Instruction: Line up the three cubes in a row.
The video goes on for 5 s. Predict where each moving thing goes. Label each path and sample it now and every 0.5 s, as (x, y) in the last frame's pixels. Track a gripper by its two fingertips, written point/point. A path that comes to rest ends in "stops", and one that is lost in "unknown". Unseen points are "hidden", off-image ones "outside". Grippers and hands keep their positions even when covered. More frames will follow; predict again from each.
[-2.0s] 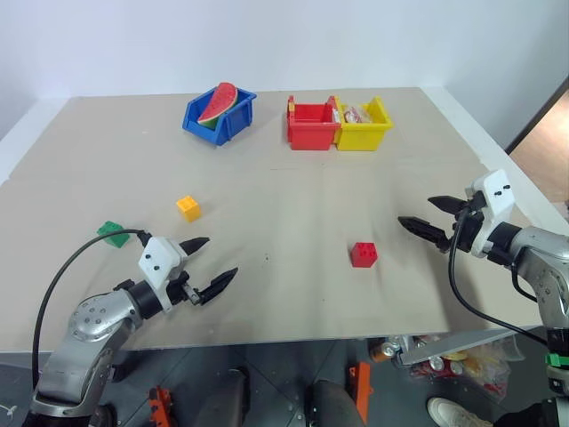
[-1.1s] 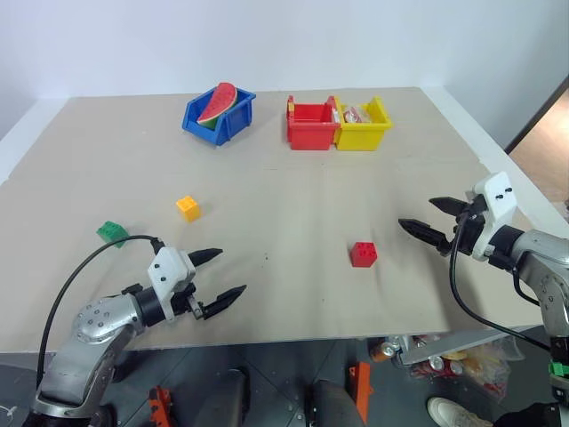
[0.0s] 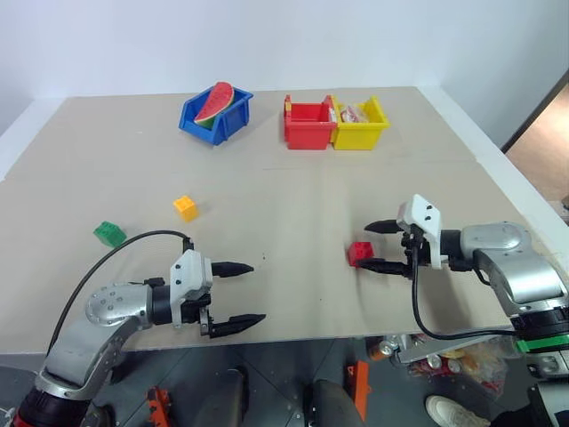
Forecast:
red cube: (360, 254) (359, 252) (353, 241) (297, 240) (293, 245) (293, 245) (292, 246) (289, 246) stops
green cube: (109, 234) (109, 234) (105, 235) (104, 234) (102, 234) (101, 235) (99, 235) (96, 235) (94, 236) (95, 236) (145, 243)
yellow cube: (185, 208) (185, 208) (181, 208) (181, 208) (179, 207) (178, 208) (176, 208) (173, 208) stops
left gripper: (254, 269)/(266, 315) (258, 262)/(271, 310) (252, 252)/(270, 297) (219, 251)/(244, 284) (199, 247)/(229, 274) (175, 232)/(210, 253) (121, 221)/(164, 229) (70, 215)/(115, 219) (76, 218)/(115, 221) (87, 231)/(120, 234) (144, 235)/(162, 244)
right gripper: (364, 228)/(355, 262) (353, 237)/(348, 258) (348, 227)/(340, 246) (288, 227)/(286, 247) (280, 219)/(277, 243) (270, 185)/(264, 217) (262, 177)/(250, 216) (260, 178)/(244, 217) (266, 178)/(249, 215) (271, 184)/(256, 222) (273, 194)/(264, 236)

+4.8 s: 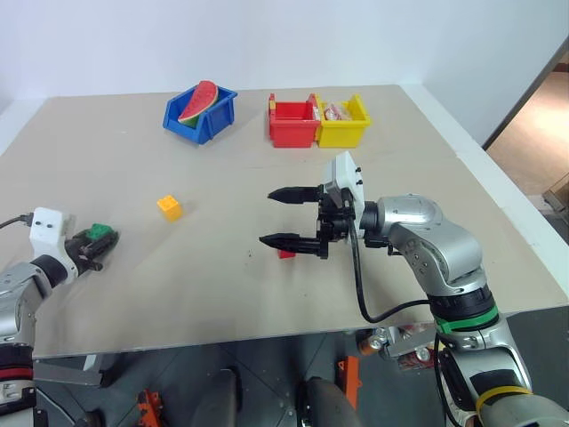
green cube: (100, 236) (213, 254) (236, 250) (242, 250) (243, 250) (241, 249) stops
yellow cube: (170, 208) (170, 208) (165, 209) (165, 209) (164, 208) (163, 208) (163, 208) (162, 208) (173, 221) (187, 238) (189, 250)
left gripper: (96, 230)/(118, 232) (215, 244)/(229, 262) (238, 239)/(249, 258) (245, 239)/(253, 261) (244, 235)/(251, 270) (169, 181)/(198, 203) (137, 173)/(167, 189) (152, 193)/(178, 210) (169, 211)/(189, 229) (187, 229)/(202, 246) (194, 238)/(206, 264)
right gripper: (267, 196)/(259, 238) (283, 190)/(272, 232) (290, 188)/(276, 229) (292, 191)/(279, 231) (293, 192)/(280, 232) (297, 194)/(284, 233) (299, 194)/(286, 234) (305, 197)/(291, 235) (308, 197)/(294, 235) stops

